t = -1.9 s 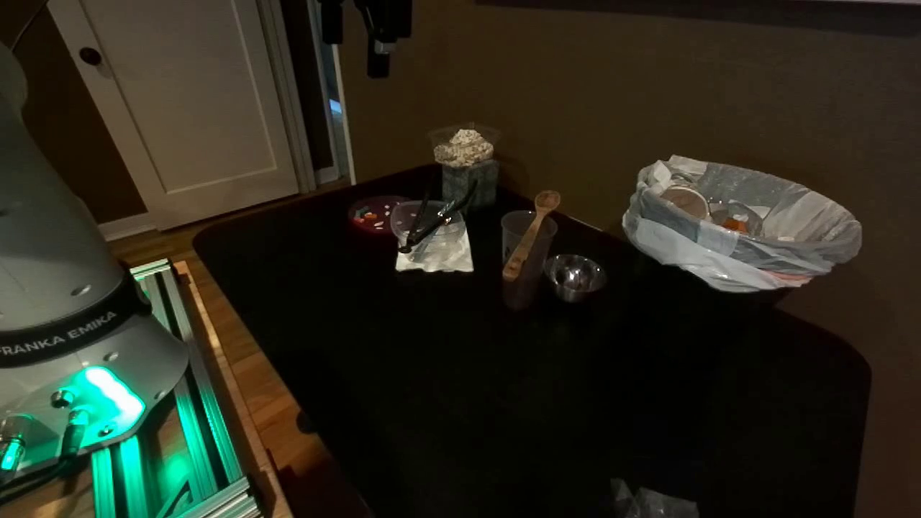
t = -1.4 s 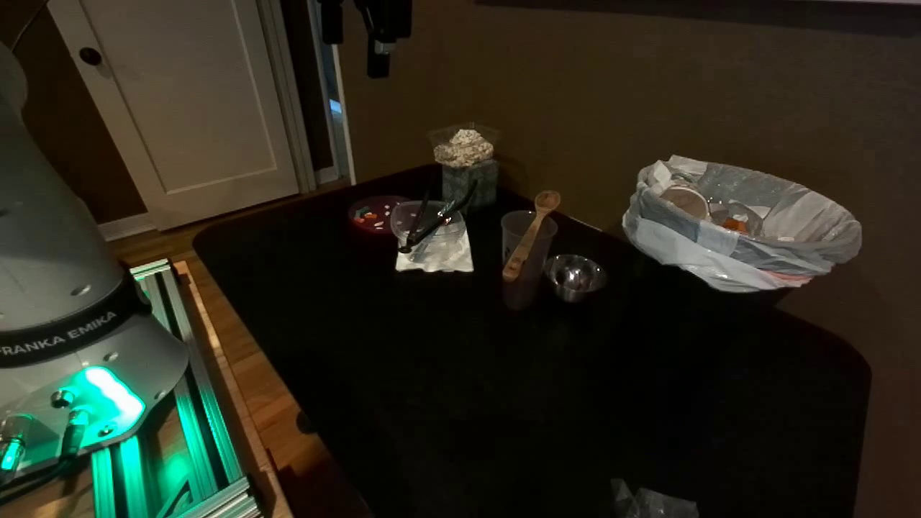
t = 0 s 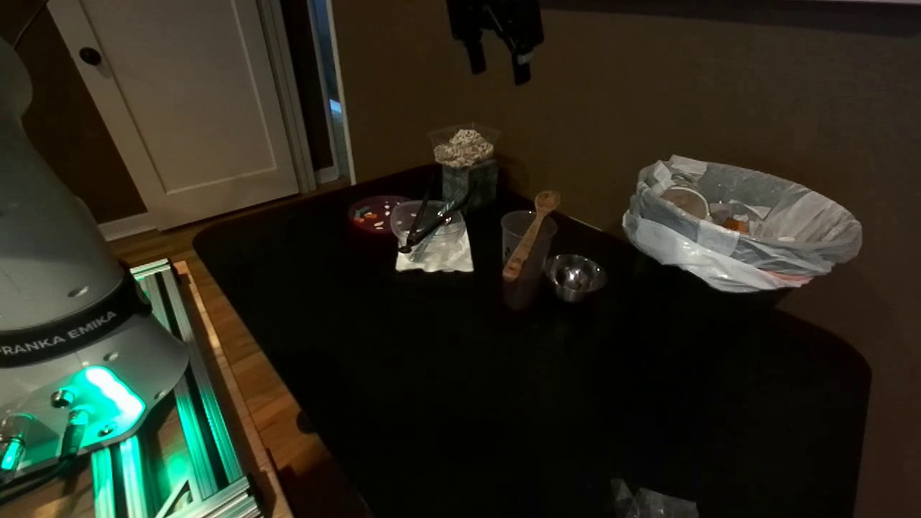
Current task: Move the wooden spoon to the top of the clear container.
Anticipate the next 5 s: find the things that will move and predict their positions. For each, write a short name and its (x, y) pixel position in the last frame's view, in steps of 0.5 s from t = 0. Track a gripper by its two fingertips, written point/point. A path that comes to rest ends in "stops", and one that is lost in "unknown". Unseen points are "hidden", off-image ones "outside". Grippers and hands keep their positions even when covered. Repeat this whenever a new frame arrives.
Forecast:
gripper: (523, 83)/(482, 75) (528, 90)/(488, 77) (587, 91)/(535, 101) (594, 111)/(540, 123) (533, 183)/(483, 179) (539, 186)/(487, 177) (560, 187)/(511, 184) (562, 206)/(515, 202) (562, 215)/(516, 210) (559, 221)/(524, 216) (562, 227)/(527, 221)

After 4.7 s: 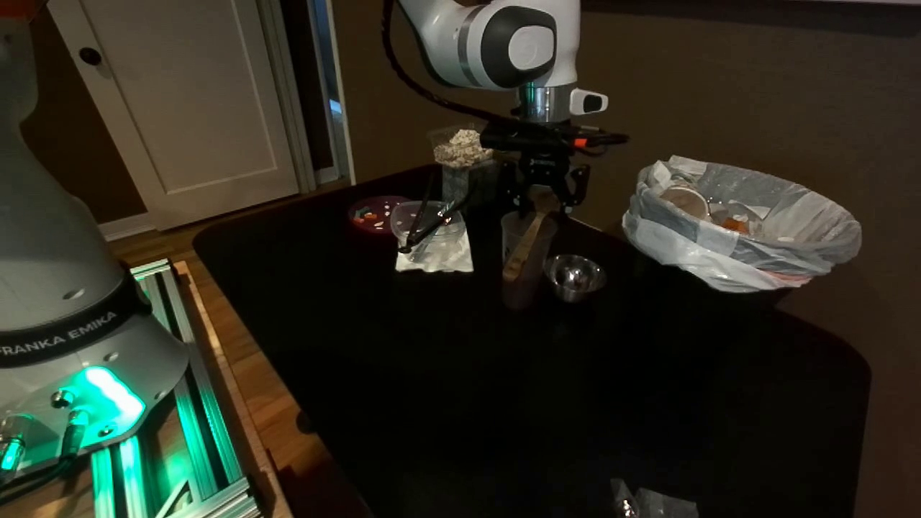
wooden spoon: (531, 235) (531, 235) (534, 236) (536, 236) (538, 233) (533, 222) (499, 183) (464, 144) (462, 137) (456, 104) (472, 89)
gripper: (562, 223)/(525, 217) (561, 230)/(531, 225) (553, 230)/(545, 229) (554, 229)/(546, 228) (557, 228)/(549, 226) (563, 222)/(555, 221) (538, 181)/(530, 182) (469, 147)/(463, 150) (472, 147)/(465, 150) (470, 119)/(464, 123) (464, 93)/(461, 97)

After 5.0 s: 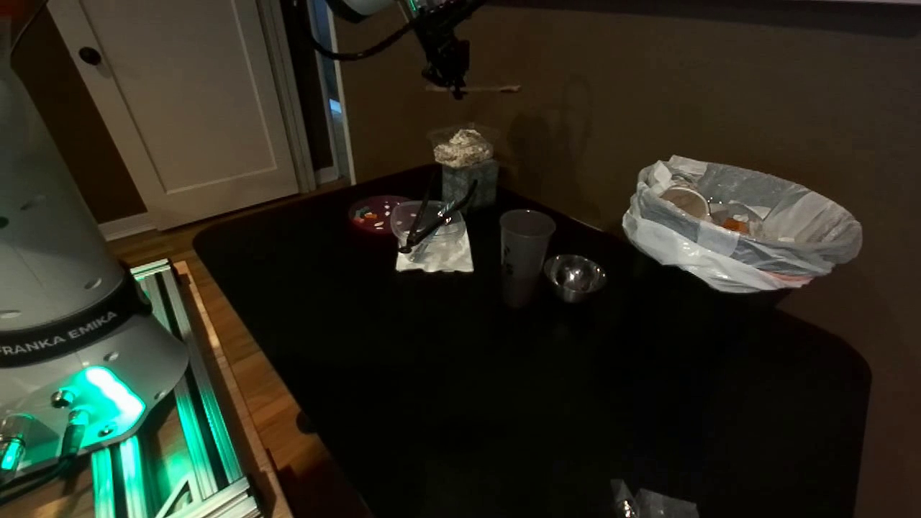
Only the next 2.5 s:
wooden spoon: (472, 89) (476, 109) (474, 120) (474, 130) stops
gripper: (464, 93)/(461, 97) (473, 114)/(470, 117) (463, 119)/(460, 122) (466, 131)/(462, 134) (472, 126)/(461, 134) (482, 59)/(463, 80)

